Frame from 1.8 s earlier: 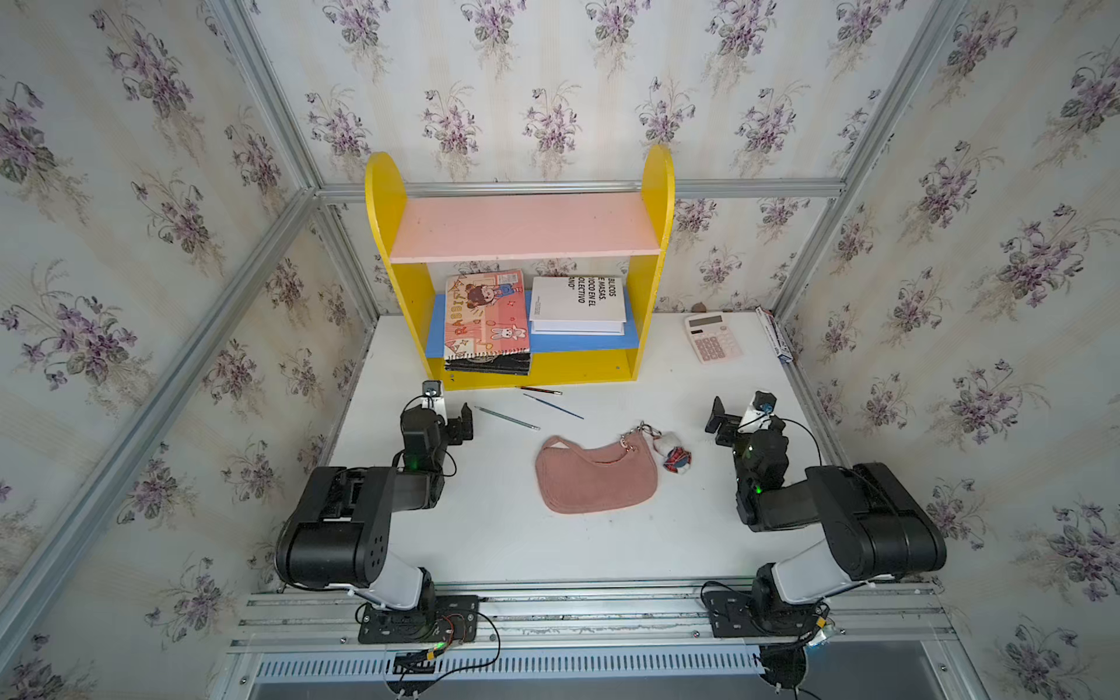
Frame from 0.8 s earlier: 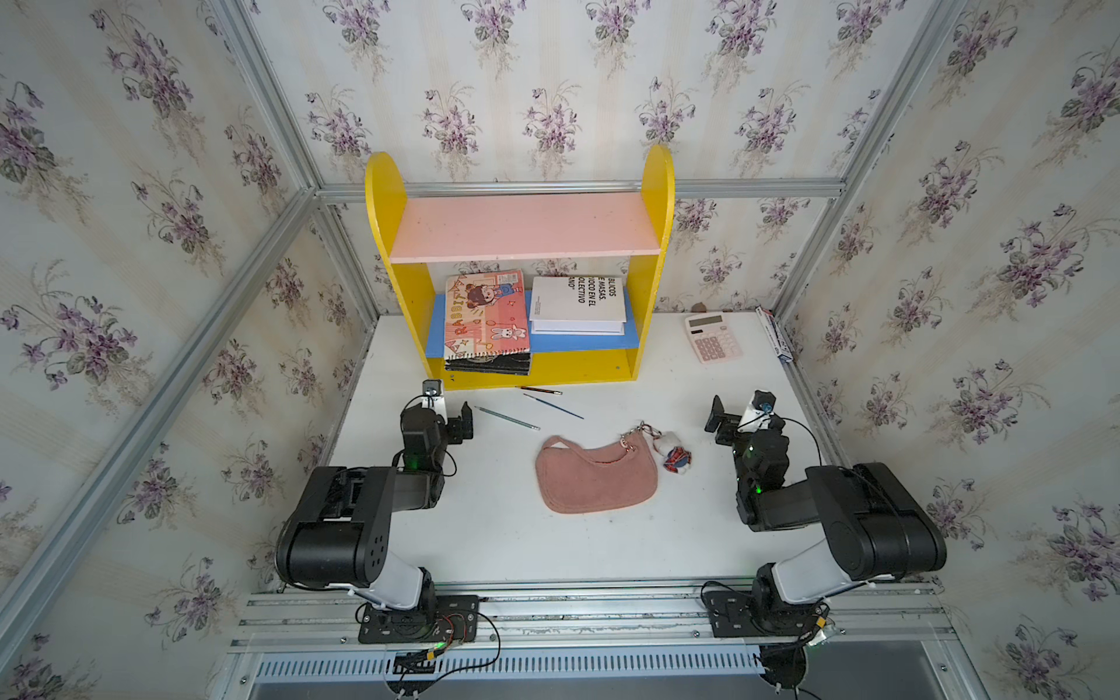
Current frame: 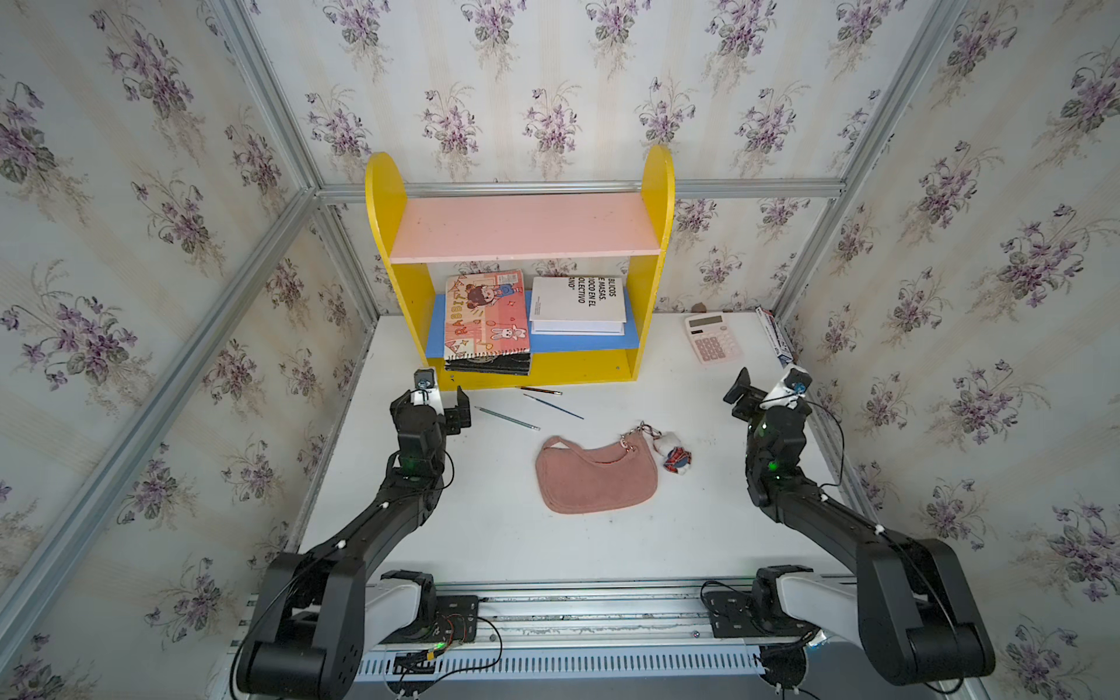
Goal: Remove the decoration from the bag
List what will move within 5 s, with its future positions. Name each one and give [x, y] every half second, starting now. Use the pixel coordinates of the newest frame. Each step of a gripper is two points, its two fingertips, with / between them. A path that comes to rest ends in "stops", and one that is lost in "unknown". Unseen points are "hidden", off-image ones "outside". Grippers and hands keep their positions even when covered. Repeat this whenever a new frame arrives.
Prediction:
white and red plush charm: [672, 452] [672, 452] [672, 452] [672, 452] hidden hidden [672, 452] [665, 448] [657, 444] [642, 439] [626, 434]
robot's left gripper: [411, 392]/[457, 389] [403, 386]/[441, 371] [458, 395]/[489, 389] [504, 438]/[528, 433] [520, 443]/[538, 438] [560, 435]/[588, 438] [621, 443]/[642, 458] [627, 445]/[629, 446] [611, 416]/[612, 417] stops
robot's right gripper: [744, 370]/[788, 388] [727, 361]/[749, 376] [658, 387]/[686, 395] [639, 433]/[652, 435] [632, 466]/[645, 468] [614, 428]/[630, 431] [652, 421]/[668, 426] [659, 422]/[673, 429] [654, 409]/[669, 410] [641, 417]/[656, 399] [615, 415]/[625, 397]

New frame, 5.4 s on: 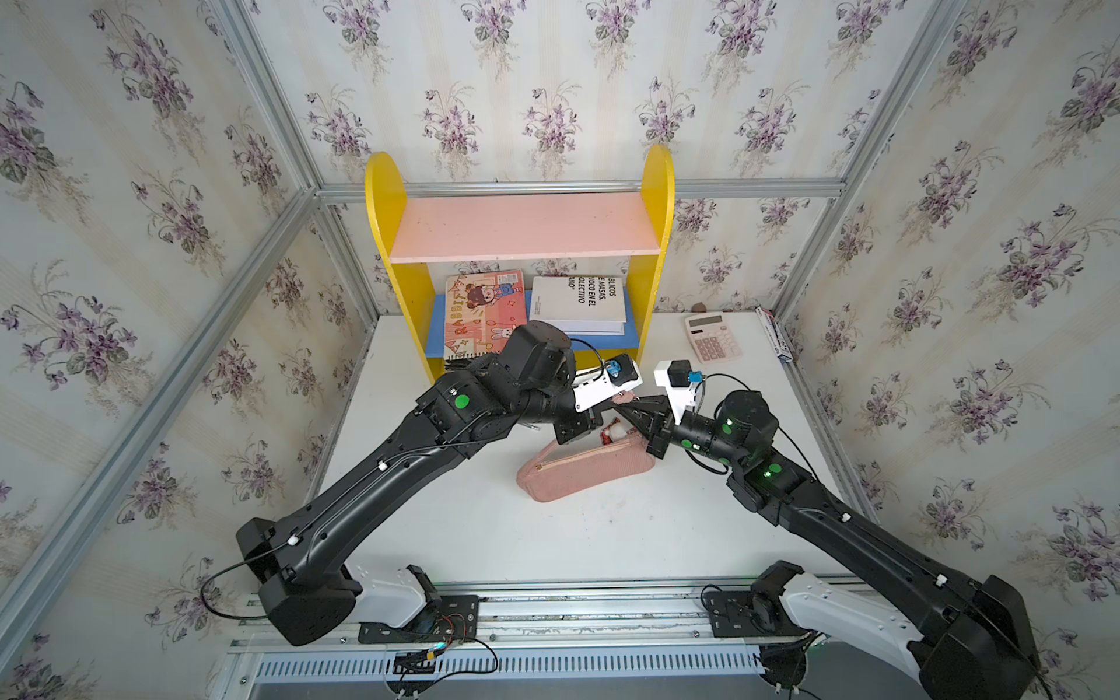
white and red plush charm: [614, 430] hidden hidden hidden hidden hidden [623, 450] [614, 444] [605, 439] [597, 441] [595, 447]
robot's left gripper: [612, 401]/[613, 403] [580, 372]/[596, 387] [602, 422]/[620, 440] [613, 427]/[625, 444] [621, 431]/[626, 438] [610, 426]/[620, 440] [611, 422]/[615, 428] [604, 420]/[606, 422] [593, 411]/[594, 412] [584, 407]/[584, 407] [581, 421]/[581, 421]
robot's right gripper: [615, 404]/[616, 403] [617, 386]/[619, 386] [618, 390]/[620, 390] [613, 391]/[614, 392] [606, 395]/[607, 395] [604, 389]/[605, 389] [596, 386]/[597, 387] [598, 388]/[606, 389] [617, 408]/[627, 400] [603, 423]/[609, 417] [598, 436]/[606, 427]

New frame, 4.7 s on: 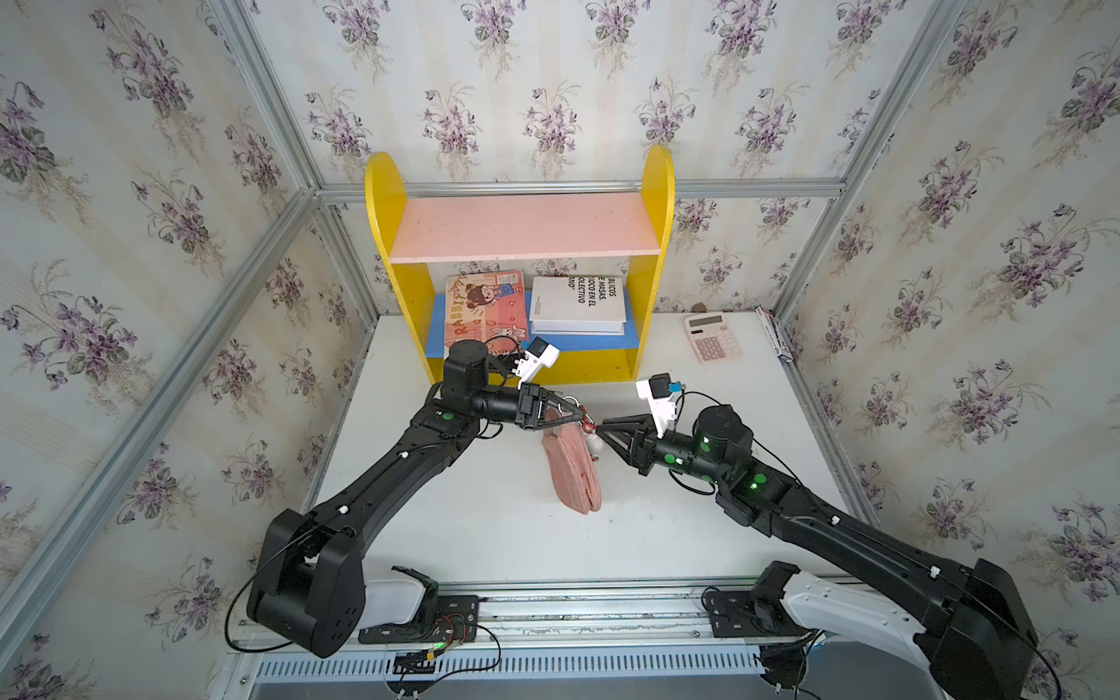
white and red plush charm: [593, 443] [597, 450] [600, 452] [600, 450] [600, 450] [600, 450] [601, 458] [602, 465] stops

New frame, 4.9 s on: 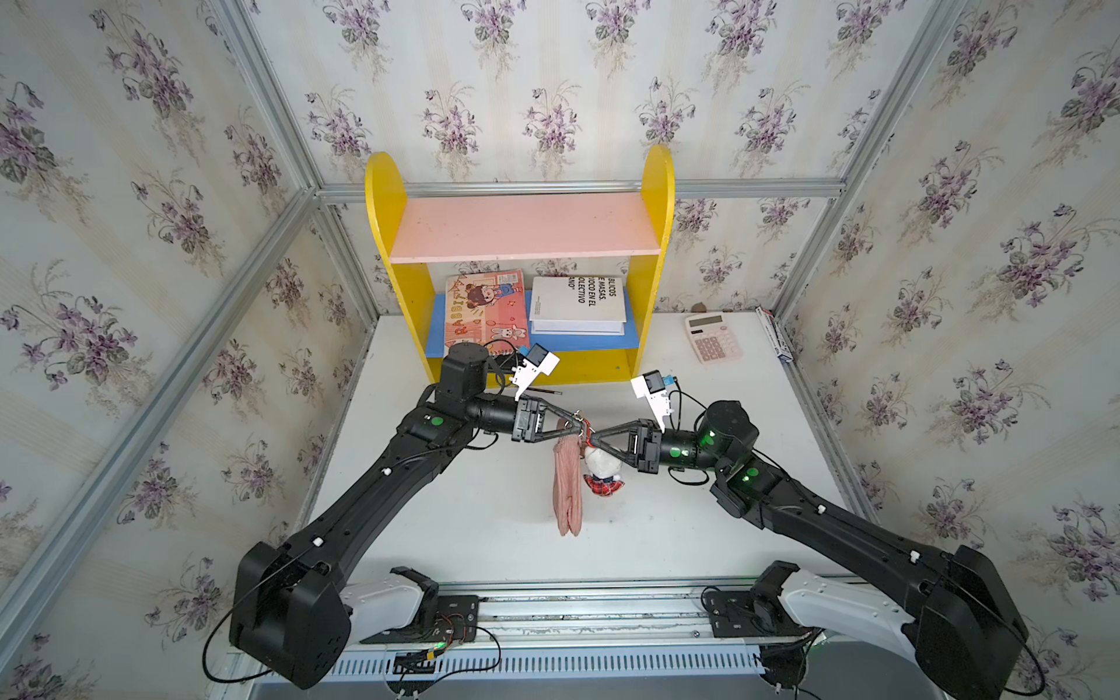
robot's right gripper: [591, 438]/[592, 437] [595, 437]/[597, 432] [589, 431]/[596, 419] [576, 441]/[586, 427] [578, 436]/[590, 423] [584, 427]/[596, 415] [578, 427]/[592, 414] [582, 428]/[593, 417] [584, 428]/[596, 418] [586, 421]/[600, 409] [586, 417]/[600, 407]

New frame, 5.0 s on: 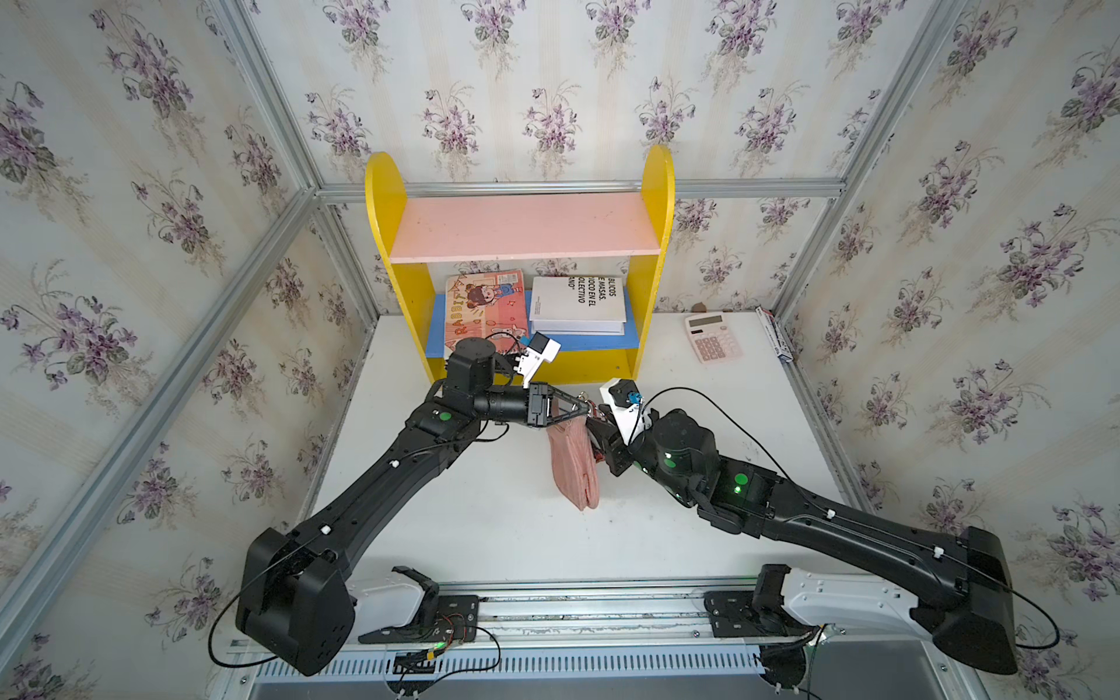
pink handbag: [574, 459] [575, 457] [576, 458] [576, 460] [577, 460] [572, 476] stops
white and red plush charm: [600, 448] [601, 448] [602, 449] [602, 452] [605, 452] hidden hidden hidden [617, 460] [618, 461] [621, 468]
robot's left gripper: [587, 409]/[588, 409] [590, 407]/[591, 407] [591, 411]/[592, 412] [592, 412]/[593, 412] [590, 413]/[593, 415] [589, 421]/[590, 421] [584, 426]/[585, 427] [584, 425]/[585, 426] [591, 429]/[592, 430] [592, 433]/[593, 434] [591, 439]/[591, 440]
robot's right gripper: [586, 417]/[600, 407] [588, 414]/[602, 404] [588, 419]/[604, 406] [588, 419]/[600, 409] [589, 416]/[596, 410] [589, 415]/[593, 412] [587, 422]/[590, 419] [587, 428]/[591, 425] stops

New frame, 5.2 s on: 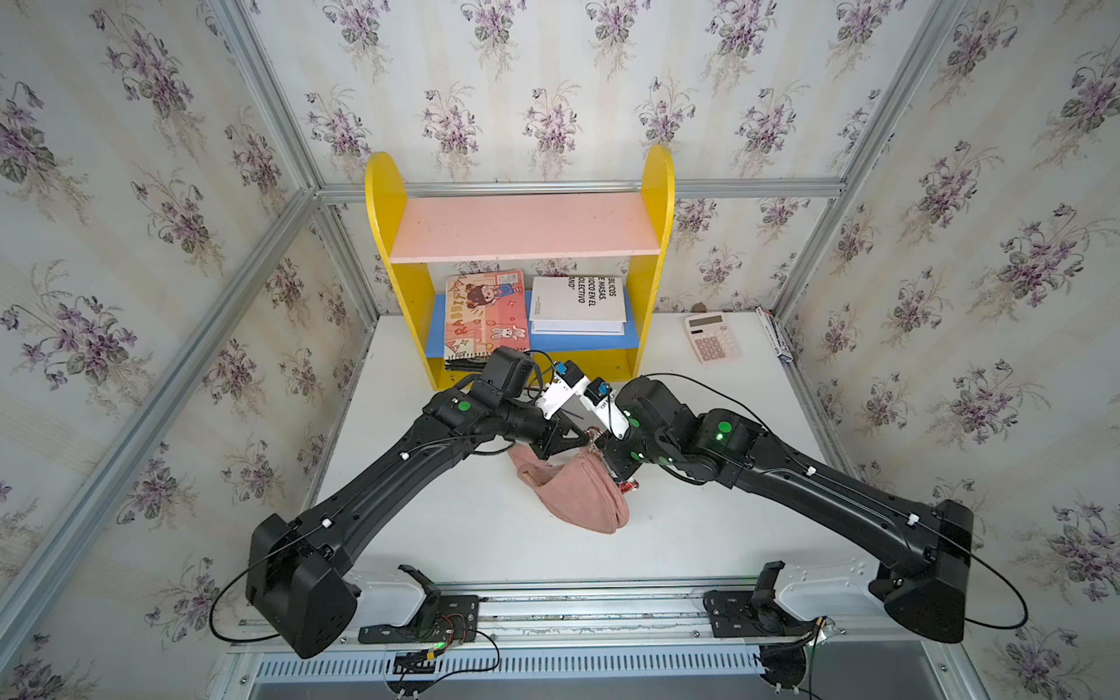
pink handbag: [574, 483] [573, 479] [571, 476] [571, 473] [573, 472] [577, 474] [577, 474] [579, 473] [590, 458] [594, 460] [590, 474]
white and red plush charm: [623, 473] [619, 470] [616, 468] [616, 464] [618, 458] [619, 450] [621, 450] [619, 448] [625, 446] [626, 451] [623, 460]
robot's left gripper: [588, 442]/[589, 443] [583, 437]/[584, 438] [587, 425]/[588, 427] [590, 418]/[591, 419] [592, 416]/[592, 418] [598, 423]/[599, 424] [601, 423]/[602, 424] [595, 428]/[599, 433] [571, 419]/[578, 429] [578, 418]/[583, 439] [589, 431]/[590, 455]
robot's right gripper: [595, 444]/[598, 441] [589, 447]/[592, 444] [590, 438]/[593, 436] [596, 430]/[599, 427] [598, 428]/[601, 425] [598, 417]/[601, 415] [600, 417]/[603, 415] [598, 416]/[600, 414] [600, 407]/[602, 404] [599, 424]/[601, 420] [592, 442]/[594, 438]

